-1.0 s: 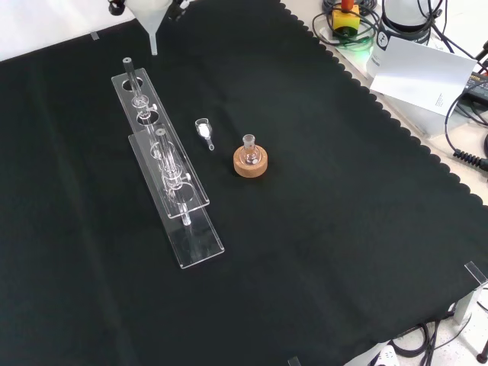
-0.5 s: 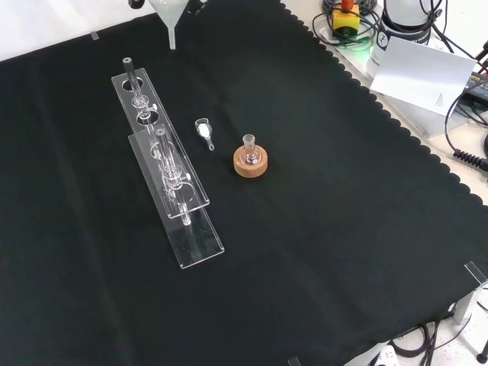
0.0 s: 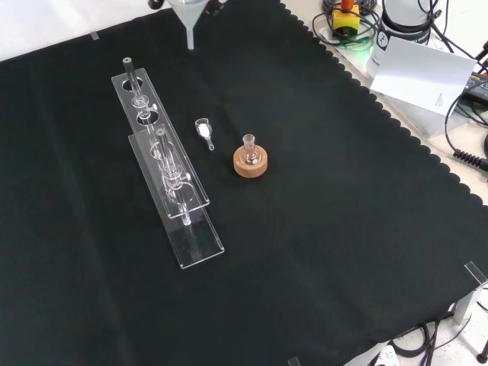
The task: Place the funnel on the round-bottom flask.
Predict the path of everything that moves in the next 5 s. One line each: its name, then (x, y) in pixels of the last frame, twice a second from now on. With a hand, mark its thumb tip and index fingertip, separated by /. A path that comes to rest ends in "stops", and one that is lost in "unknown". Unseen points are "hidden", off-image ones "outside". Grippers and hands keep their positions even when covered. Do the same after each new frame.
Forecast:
translucent plastic funnel: (188, 8) (233, 40) (246, 57) (250, 72) (256, 83) (259, 92) (257, 99) (255, 107) (252, 109) stops
white five-fingered robot hand: (213, 9)/(159, 3) (256, 37)/(201, 37) (268, 55)/(215, 56) (273, 68)/(221, 73) (278, 79)/(227, 85) (281, 87)/(230, 95) (279, 94)/(229, 103) (277, 101)/(227, 111) (274, 103)/(225, 114) stops

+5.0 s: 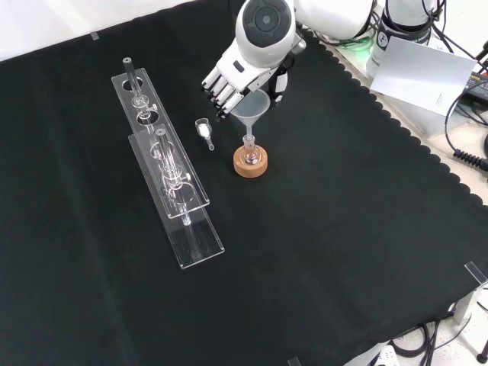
translucent plastic funnel: (249, 111) (250, 114) (250, 116) (251, 118) (250, 121) (250, 123) (250, 123) (250, 123) (251, 122) (250, 125) (249, 126)
white five-fingered robot hand: (271, 104)/(223, 115) (273, 106)/(223, 118) (273, 109)/(223, 121) (274, 111)/(224, 123) (274, 113)/(223, 127) (274, 113)/(222, 128) (274, 114)/(221, 129) (274, 114)/(221, 128) (276, 113)/(222, 127) (276, 116)/(220, 127) (276, 114)/(219, 124)

